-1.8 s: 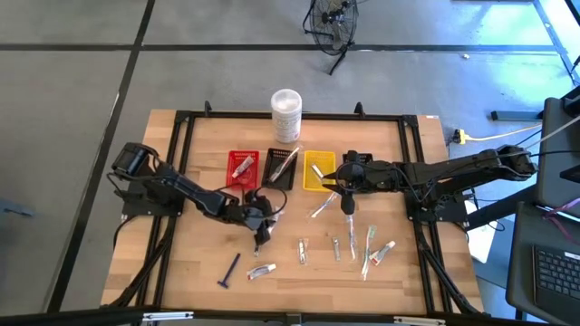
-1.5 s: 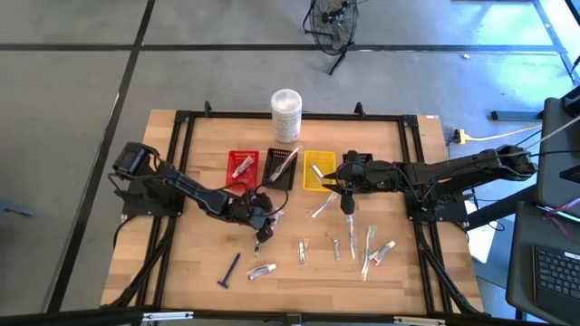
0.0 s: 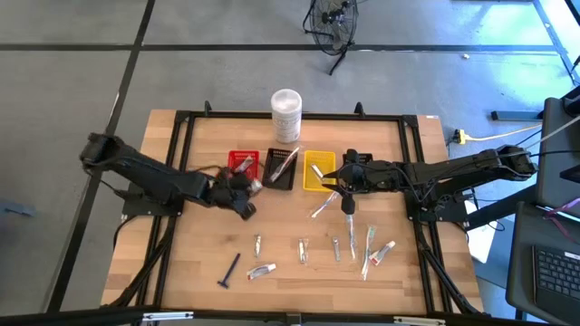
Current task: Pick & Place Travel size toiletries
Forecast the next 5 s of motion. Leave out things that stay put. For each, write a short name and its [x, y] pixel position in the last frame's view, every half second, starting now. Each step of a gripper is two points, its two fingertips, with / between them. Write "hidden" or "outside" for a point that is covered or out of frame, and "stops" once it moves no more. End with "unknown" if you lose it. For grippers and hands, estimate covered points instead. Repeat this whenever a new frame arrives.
small toothpaste tube: [250, 190] hidden hidden hidden hidden hidden [247, 173] stops
wrapped toothbrush: [324, 203] [324, 203] [324, 203] [324, 203] [324, 203] hidden hidden hidden hidden [314, 207] [306, 210]
robot's left gripper: [250, 187]/[252, 190] [245, 165]/[247, 167] [242, 167]/[245, 170] [253, 165]/[257, 171] [259, 185]/[261, 191] [267, 211]/[269, 217] [270, 199]/[272, 205] [270, 192]/[272, 198] [266, 189]/[268, 195] [268, 192]/[270, 198] [281, 203]/[282, 209]
robot's right gripper: [322, 185]/[323, 177] [322, 180]/[324, 173] [317, 189]/[319, 178] [315, 189]/[318, 176] [315, 196]/[316, 184] [317, 220]/[316, 209] [319, 220]/[315, 209] [321, 216]/[317, 206] [320, 214]/[319, 211] [310, 215]/[310, 215] [298, 214]/[298, 214]

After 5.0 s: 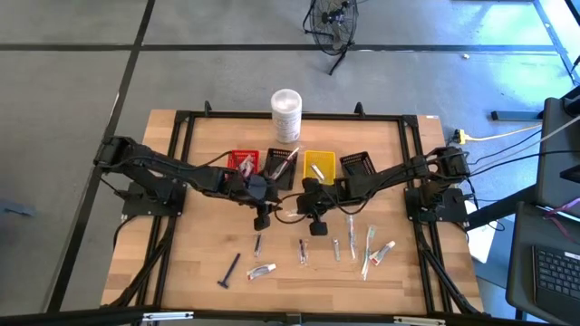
wrapped toothbrush: [306, 210] [305, 209] [304, 208] [304, 206] [303, 206] [302, 206] [291, 187] [278, 163] stops
robot's left gripper: [281, 203]/[282, 209] [287, 205]/[288, 210] [292, 206]/[292, 213] [290, 208]/[291, 215] [291, 210]/[292, 215] [291, 213]/[291, 215] [286, 206]/[286, 207] [262, 166]/[263, 167] [267, 167]/[268, 168] [271, 173]/[274, 176] [274, 177]/[279, 183]
robot's right gripper: [298, 214]/[298, 214] [298, 214]/[298, 214] [297, 212]/[297, 212] [296, 210]/[296, 210] [295, 210]/[295, 210] [294, 210]/[293, 209] [302, 202]/[302, 194] [311, 193]/[312, 185] stops

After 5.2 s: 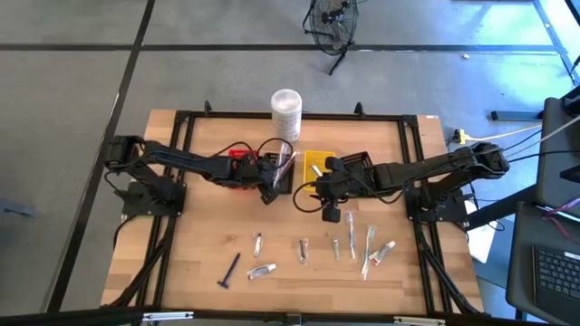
robot's left gripper: [269, 175]/[273, 181] [252, 174]/[253, 182] [251, 188]/[252, 195] stops
robot's right gripper: [311, 196]/[312, 186] [315, 203]/[316, 190] [317, 230]/[322, 218] [335, 251]/[344, 244] [334, 250]/[342, 243] [335, 247]/[338, 244] [318, 230]/[319, 228] [321, 171]/[322, 168] [320, 164]/[322, 162] [321, 169]/[325, 163] [318, 171]/[323, 164]

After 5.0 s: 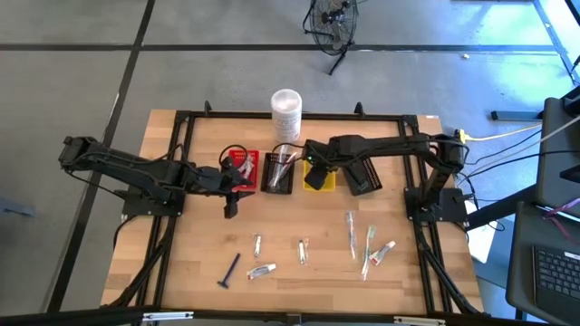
robot's left gripper: [254, 185]/[255, 192] [252, 185]/[253, 193] [251, 190]/[252, 198] [243, 224]/[243, 231] [231, 244]/[234, 250] [231, 262]/[235, 269] [228, 263]/[232, 269] [224, 259]/[225, 261] [222, 258]/[224, 261] [224, 257]/[225, 259] [244, 225]/[245, 227]
robot's right gripper: [317, 170]/[322, 163] [324, 195]/[329, 188] [326, 219]/[332, 211] [313, 222]/[318, 213] [310, 217]/[315, 208] [304, 214]/[307, 204] [298, 207]/[301, 197] [295, 205]/[298, 196] [294, 206]/[298, 196] [295, 205]/[298, 196] [309, 178]/[313, 167]

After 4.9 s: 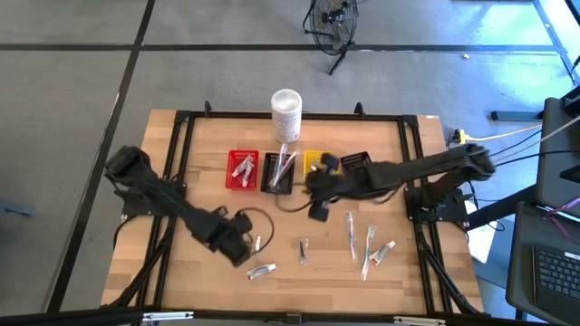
blue razor: hidden hidden [276, 185] [280, 183] [282, 183] [282, 183] [283, 183] [296, 182] [333, 176] hidden hidden
robot's left gripper: [239, 234]/[240, 236] [257, 198]/[257, 200] [273, 192]/[273, 194] [275, 187]/[275, 189] [278, 186]/[278, 189] [278, 187]/[278, 189] [279, 186]/[278, 189] [278, 180]/[278, 185] stops
robot's right gripper: [303, 190]/[306, 179] [305, 193]/[306, 184] [286, 192]/[288, 182] [284, 194]/[286, 182] [282, 193]/[283, 183] [282, 190]/[283, 187] [283, 189]/[283, 187] [294, 188]/[294, 185] [343, 172]/[344, 170] [368, 169]/[370, 168] [366, 171]/[368, 170]

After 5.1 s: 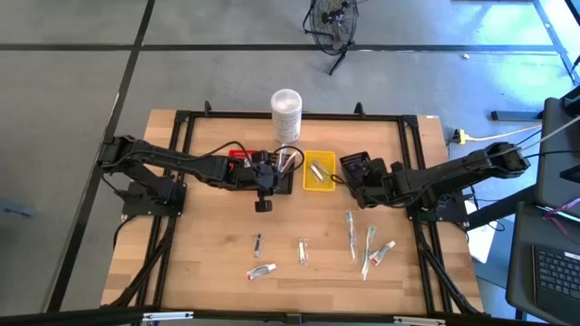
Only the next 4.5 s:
white-capped toothpaste tube: [261, 271] [261, 271] [261, 271] [261, 271] [261, 271] [261, 271] [261, 271] [261, 271] [264, 258] [250, 192]
robot's left gripper: [279, 179]/[279, 184] [279, 179]/[279, 184] [279, 183]/[279, 188] [274, 201]/[274, 207] [268, 222]/[268, 228] [264, 249]/[264, 257] [266, 265]/[266, 274] [265, 267]/[265, 274] [268, 255]/[269, 259] [252, 186]/[255, 189]
robot's right gripper: [364, 172]/[367, 171] [361, 178]/[368, 174] [344, 181]/[352, 174] [341, 189]/[347, 181] [338, 192]/[346, 182] [334, 191]/[339, 182] [327, 191]/[333, 181] [327, 190]/[331, 182] [327, 190]/[331, 182] [320, 194]/[325, 186]

